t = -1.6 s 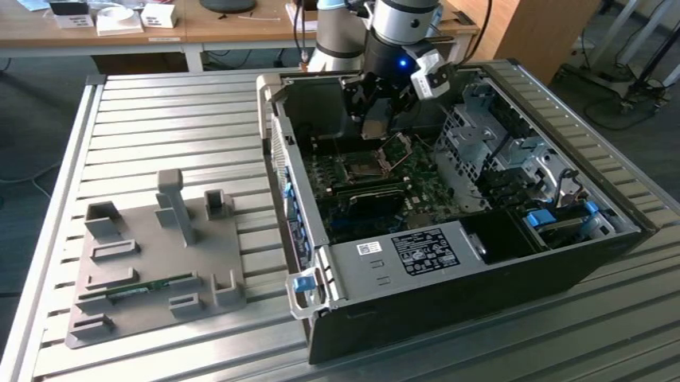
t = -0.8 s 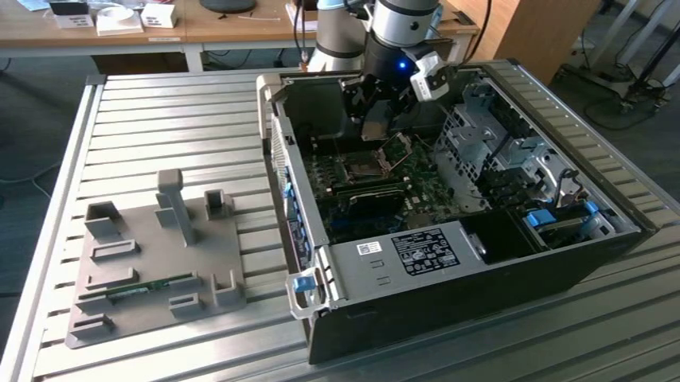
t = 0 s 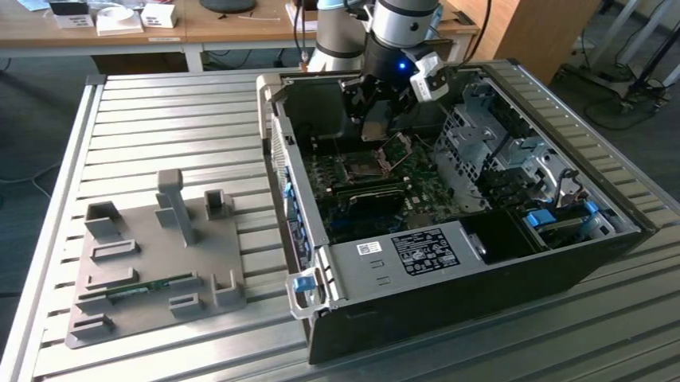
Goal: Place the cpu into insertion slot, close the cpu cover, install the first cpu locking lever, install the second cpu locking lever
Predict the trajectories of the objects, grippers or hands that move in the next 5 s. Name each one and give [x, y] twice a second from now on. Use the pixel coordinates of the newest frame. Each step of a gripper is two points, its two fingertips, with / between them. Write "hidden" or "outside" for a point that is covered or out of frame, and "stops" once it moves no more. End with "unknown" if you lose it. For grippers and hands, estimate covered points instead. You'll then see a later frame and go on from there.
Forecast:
square CPU chip: [374, 131] [374, 131] [373, 132] [373, 134] [372, 135] [372, 137] [371, 138] [371, 140] stops
gripper: [385, 129]/[361, 131] [384, 129]/[361, 132] [384, 129]/[361, 132] [384, 131]/[361, 134] [383, 132]/[360, 135] [382, 134]/[360, 137] [382, 136]/[359, 139] [381, 138]/[359, 141] stops

